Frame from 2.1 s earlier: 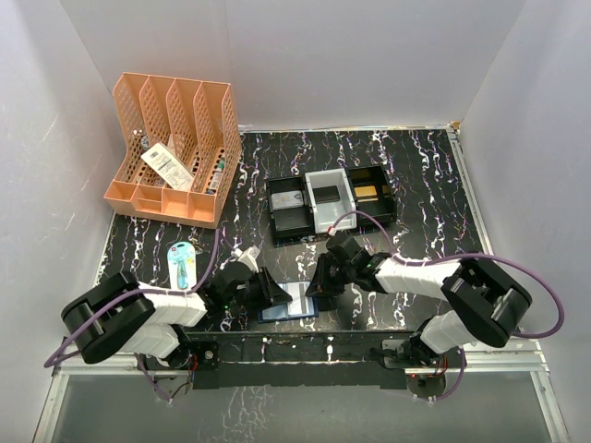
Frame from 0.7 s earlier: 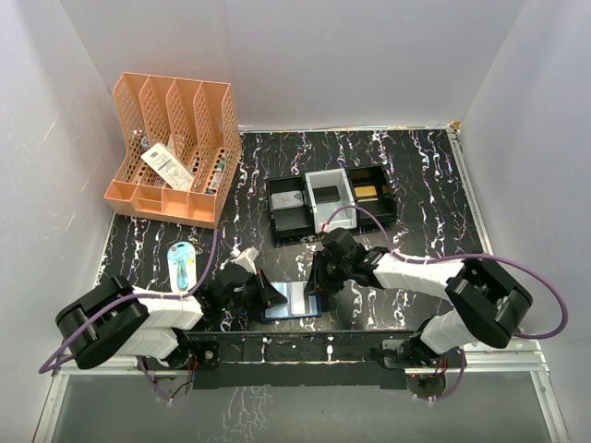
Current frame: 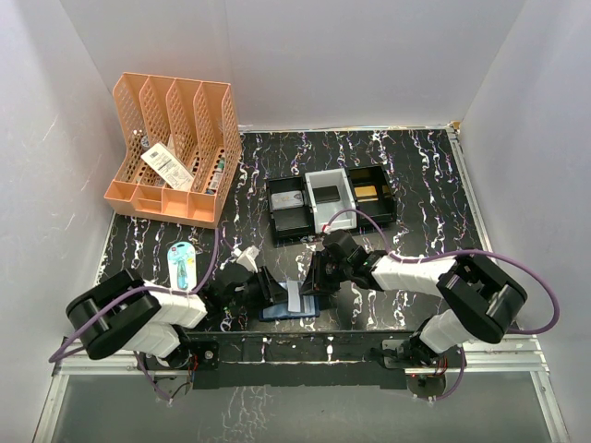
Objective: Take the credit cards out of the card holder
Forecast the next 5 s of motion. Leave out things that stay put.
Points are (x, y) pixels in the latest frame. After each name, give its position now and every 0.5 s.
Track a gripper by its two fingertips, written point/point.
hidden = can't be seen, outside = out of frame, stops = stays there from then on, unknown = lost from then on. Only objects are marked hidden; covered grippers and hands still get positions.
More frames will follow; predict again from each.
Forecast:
white card with black stripe: (297, 296) (295, 298) (295, 298) (295, 298) (289, 297) (286, 298) (288, 298) (289, 298) (289, 297) (289, 297) (284, 293)
robot's left gripper: (288, 298)/(293, 296) (278, 295)/(283, 293) (280, 294)/(286, 291) (287, 295)/(287, 295) (282, 294)/(283, 294) (279, 295)/(280, 294) (280, 296)/(283, 294) (287, 298)/(289, 297) (285, 298)/(286, 298) (284, 299)/(289, 298) (282, 295)/(283, 295)

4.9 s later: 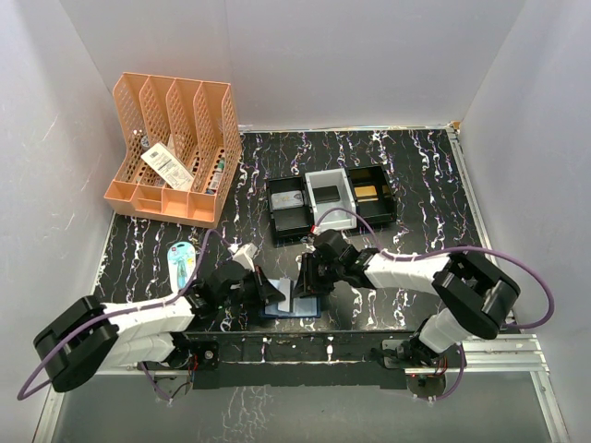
white card with black stripe: (286, 295) (272, 281) (274, 268) (280, 267) (282, 266) (282, 264) (282, 264) (282, 265) (283, 264) (299, 251) (313, 237)
robot's left gripper: (284, 297)/(285, 296) (270, 284)/(271, 284) (272, 272)/(272, 272) (279, 271)/(279, 271) (279, 267)/(279, 267) (278, 267)/(278, 267) (278, 267)/(278, 267) (278, 268)/(278, 268) (277, 269)/(277, 269) (251, 268)/(268, 260) (216, 252)/(248, 247)
robot's right gripper: (293, 294)/(300, 295) (295, 270)/(310, 272) (302, 257)/(320, 259) (301, 257)/(310, 260) (295, 265)/(299, 267) (290, 265)/(291, 267) (285, 265)/(285, 266) (283, 268)/(283, 268) (282, 265)/(283, 265) (301, 242)/(302, 242) (314, 238)/(316, 238)

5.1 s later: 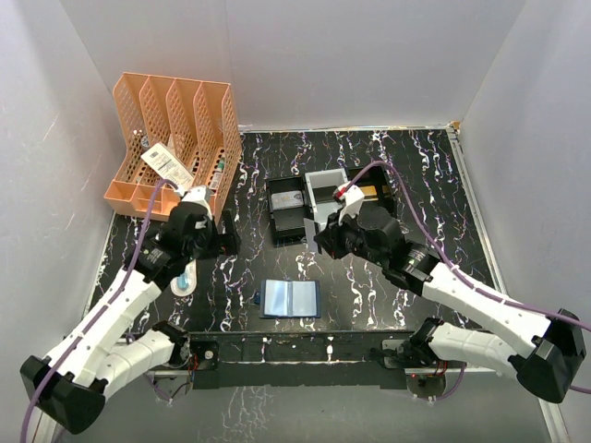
robot's left gripper: (206, 244)/(240, 240) (170, 240)/(204, 230) (172, 240)/(206, 231) (173, 240)/(207, 231) (175, 240)/(209, 232) (176, 240)/(210, 232) (176, 240)/(210, 232) (177, 240)/(210, 233) (178, 240)/(212, 233) (180, 241)/(214, 234) (186, 241)/(218, 236)
robot's right gripper: (314, 237)/(316, 236) (313, 225)/(314, 224) (288, 206)/(289, 205) (289, 197)/(289, 195) (285, 193)/(285, 191) (286, 192)/(287, 190) (285, 193)/(286, 192) (284, 197)/(285, 193) (283, 199)/(285, 190) (282, 204)/(285, 192) (280, 208)/(284, 194)

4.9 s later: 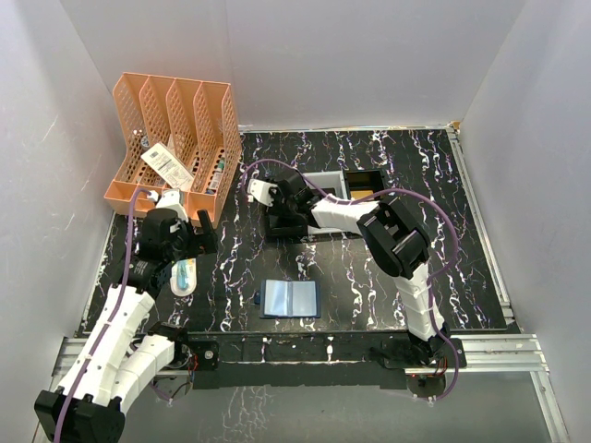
robot's left gripper: (184, 242)/(217, 236) (208, 243)/(237, 241) (242, 263)/(259, 259) (264, 289)/(282, 287) (265, 298)/(274, 297) (267, 299)/(271, 299) (270, 304)/(272, 304) (271, 304)/(273, 304) (268, 304)/(274, 304) (267, 306)/(270, 306) (267, 307)/(269, 307)
robot's right gripper: (281, 207)/(284, 193) (276, 204)/(290, 189) (301, 253)/(316, 254) (311, 258)/(322, 260) (310, 283)/(315, 284) (307, 296)/(313, 297) (302, 295)/(306, 296) (298, 292)/(304, 293) (306, 292)/(314, 293) stops

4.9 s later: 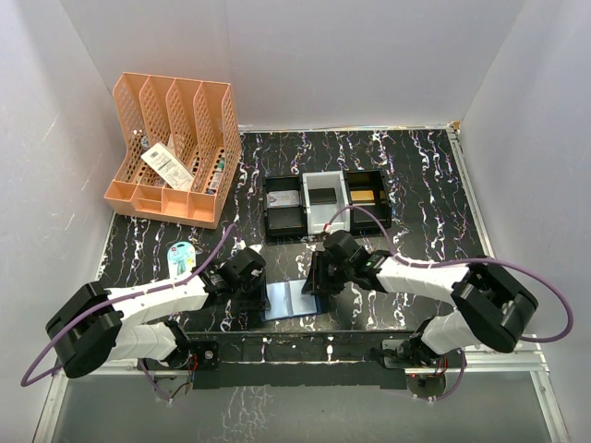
robot's left gripper: (267, 306)/(270, 306) (267, 307)/(269, 307) (267, 308)/(268, 307) (267, 308)/(268, 308) (267, 308)/(268, 308) (265, 307)/(266, 307) (261, 302)/(264, 301) (253, 294)/(260, 293) (269, 293)/(279, 292) (265, 305)/(271, 304) (265, 305)/(268, 305)
robot's right gripper: (303, 291)/(311, 292) (297, 293)/(304, 294) (291, 291)/(296, 292) (286, 291)/(291, 292) (286, 292)/(290, 293) (283, 293)/(286, 294) (277, 301)/(282, 302) (270, 299)/(280, 300) (280, 283)/(293, 285) (282, 289)/(290, 290) (283, 296)/(289, 298)

